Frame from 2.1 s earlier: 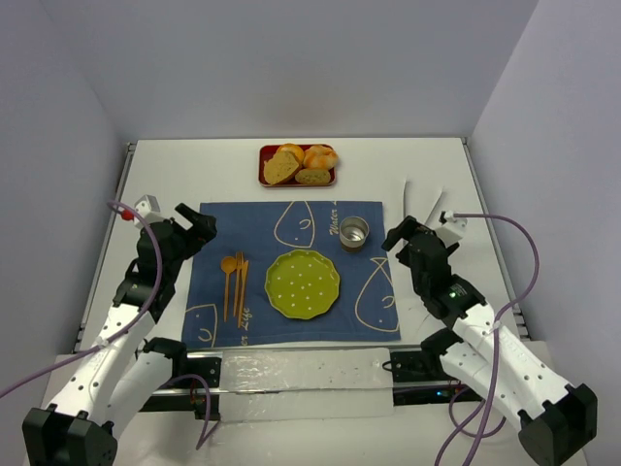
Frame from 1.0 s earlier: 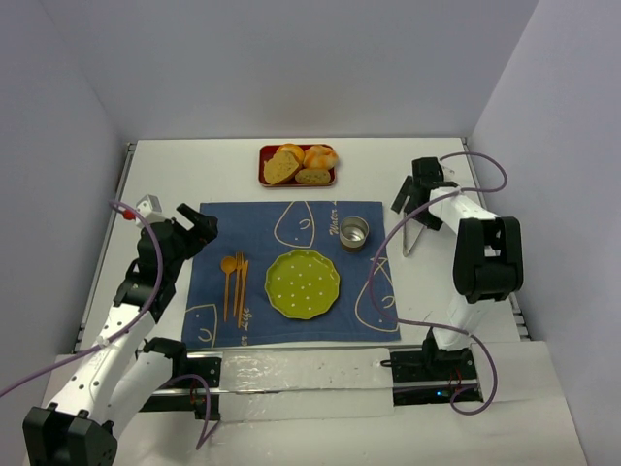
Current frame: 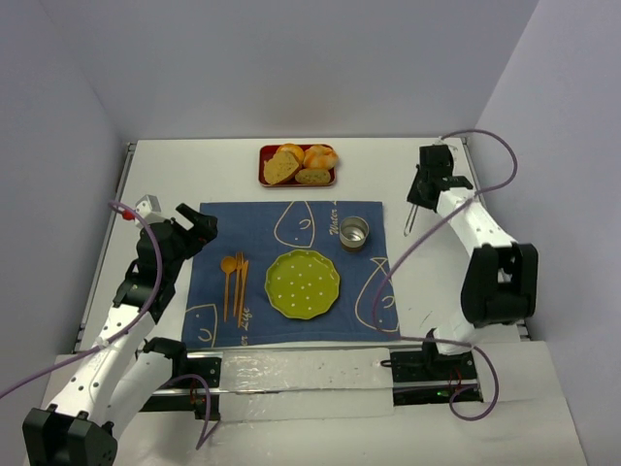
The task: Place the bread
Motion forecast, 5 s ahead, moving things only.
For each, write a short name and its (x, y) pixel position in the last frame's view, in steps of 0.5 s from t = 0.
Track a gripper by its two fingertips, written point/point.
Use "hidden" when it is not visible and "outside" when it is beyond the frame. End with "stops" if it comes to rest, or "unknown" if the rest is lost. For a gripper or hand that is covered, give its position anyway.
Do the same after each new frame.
metal tongs: (418, 194) (341, 181) (314, 181) (306, 186) (302, 190) (299, 183) (298, 178) (300, 181) (303, 184) (305, 179) (305, 169)
robot's right gripper: (415, 200)/(420, 202) (338, 195)/(346, 194) (310, 194)/(323, 194) (304, 196)/(320, 198) (299, 197)/(314, 202) (296, 189)/(311, 195) (296, 181)/(311, 188) (298, 184)/(313, 192) (301, 190)/(315, 198) (305, 184)/(319, 193) (303, 173)/(317, 182)

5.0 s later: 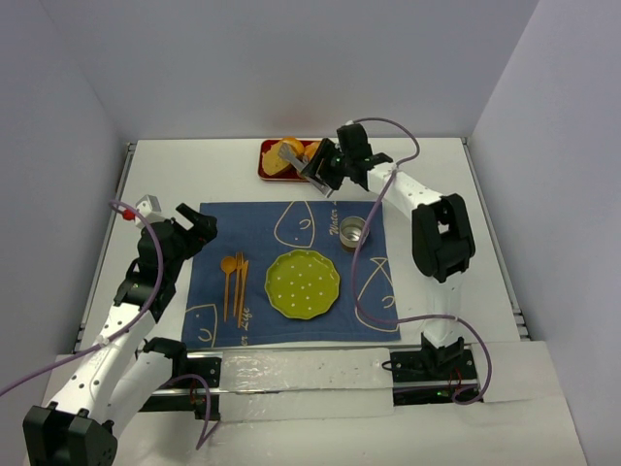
metal tongs: (305, 169) (303, 173) (304, 176) (316, 190) (337, 265) (348, 300) (351, 290) (353, 264) (339, 202) (352, 168) (355, 170)
large bread slice: (278, 159) (278, 159) (278, 159) (279, 171) (286, 250) (294, 290) (300, 293) stops
robot's right gripper: (304, 174)/(318, 183) (302, 179)/(314, 187) (303, 181)/(309, 184) (316, 174)/(322, 176) (341, 274)/(346, 274) (350, 314)/(357, 316) (352, 301)/(364, 303) (353, 277)/(366, 278) (330, 175)/(341, 176) (353, 166)/(362, 162) (359, 181)/(370, 174)

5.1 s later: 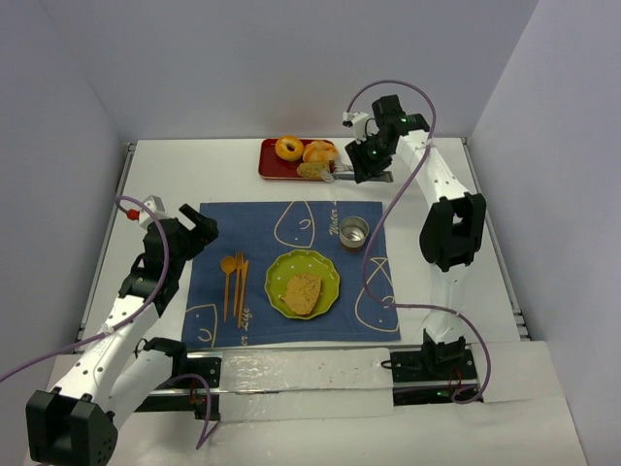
metal tongs: (355, 173) (350, 171) (349, 162) (351, 169) (342, 243) (347, 291) (347, 292) (347, 290) (352, 283) (362, 268) (400, 216)
small oval bread slice: (312, 171) (311, 169) (309, 154) (303, 145) (288, 219) (294, 276) stops
robot's right gripper: (358, 182)/(369, 175) (352, 179)/(361, 174) (351, 173)/(355, 171) (359, 164)/(365, 163) (345, 260)/(350, 257) (349, 298)/(354, 297) (349, 302)/(355, 300) (346, 299)/(360, 296) (350, 295)/(364, 291) (360, 281)/(371, 278) (396, 220)/(405, 223)

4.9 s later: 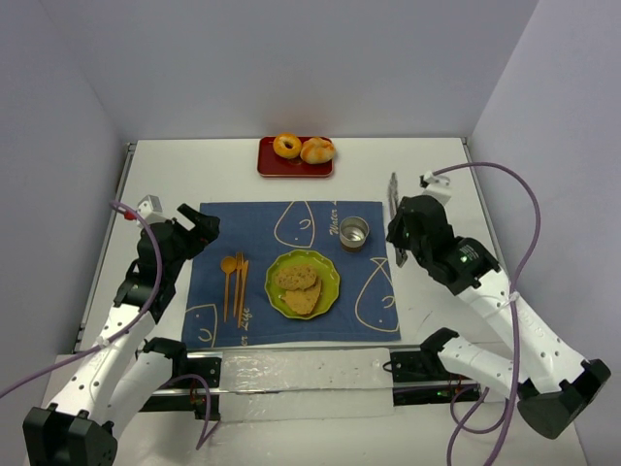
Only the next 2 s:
metal tongs: (397, 219) (422, 197) (420, 216) (418, 224) (418, 226)
robot's right gripper: (391, 224)/(400, 227) (422, 207)/(429, 210) (411, 228)/(428, 233) (407, 231)/(434, 240) (417, 204)/(447, 219)

